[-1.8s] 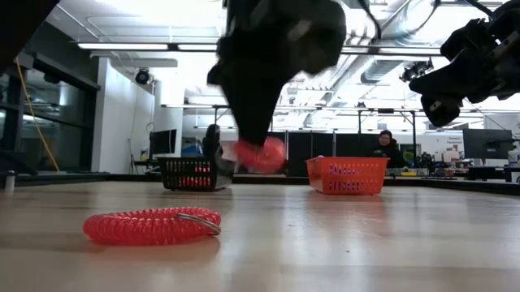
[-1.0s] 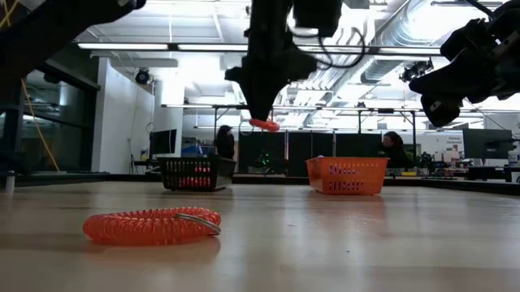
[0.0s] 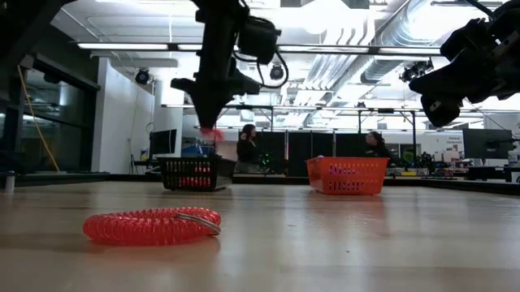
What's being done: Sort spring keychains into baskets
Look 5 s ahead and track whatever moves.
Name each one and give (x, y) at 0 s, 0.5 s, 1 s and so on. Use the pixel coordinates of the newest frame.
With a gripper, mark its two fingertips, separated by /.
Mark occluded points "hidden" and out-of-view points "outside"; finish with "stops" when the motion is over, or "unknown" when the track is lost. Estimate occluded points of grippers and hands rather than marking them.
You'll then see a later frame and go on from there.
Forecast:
red spring keychain: (211, 134) (205, 153) (199, 169) stops
robot's left gripper: (203, 131)/(204, 131) (198, 150)/(200, 150) (196, 150)/(205, 151) (186, 134)/(196, 135) (183, 117)/(193, 112) (163, 106)/(160, 94) (141, 165)/(135, 162) (169, 176)/(169, 174) (170, 176)/(170, 175) (164, 176)/(165, 174) (157, 199)/(156, 201)

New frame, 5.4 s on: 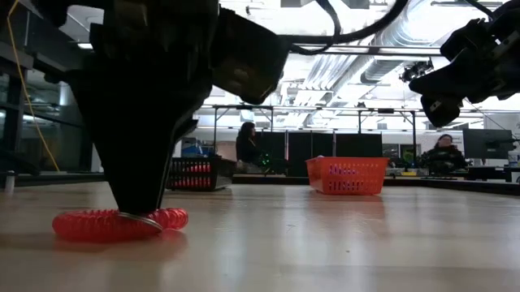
red spring keychain: (120, 225) (122, 222) (123, 219) (149, 186) (181, 144) (214, 103) (216, 111) (198, 130) (197, 148) (193, 166) (193, 166)
robot's left gripper: (144, 231)/(138, 238) (151, 232)/(148, 239) (147, 233)/(146, 235) (166, 188)/(166, 188) (196, 116)/(197, 115) (215, 101)/(217, 100) (213, 110)/(215, 109) (196, 125)/(198, 125) (194, 144)/(196, 144) (191, 153)/(200, 153) (215, 145)/(225, 144)

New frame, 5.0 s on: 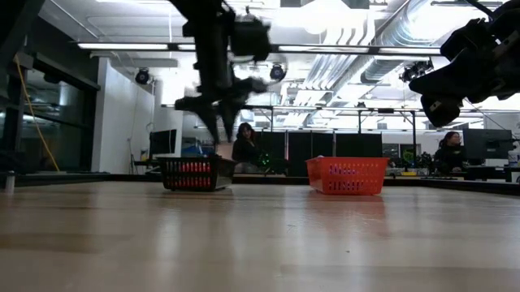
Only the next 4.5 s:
robot's left gripper: (215, 145)/(225, 144) (291, 101)/(296, 98) (283, 51)/(284, 48) (214, 17)/(214, 16) (148, 26)/(147, 24) (117, 19)/(117, 19) (132, 37)/(132, 37) (128, 72)/(128, 72) stops

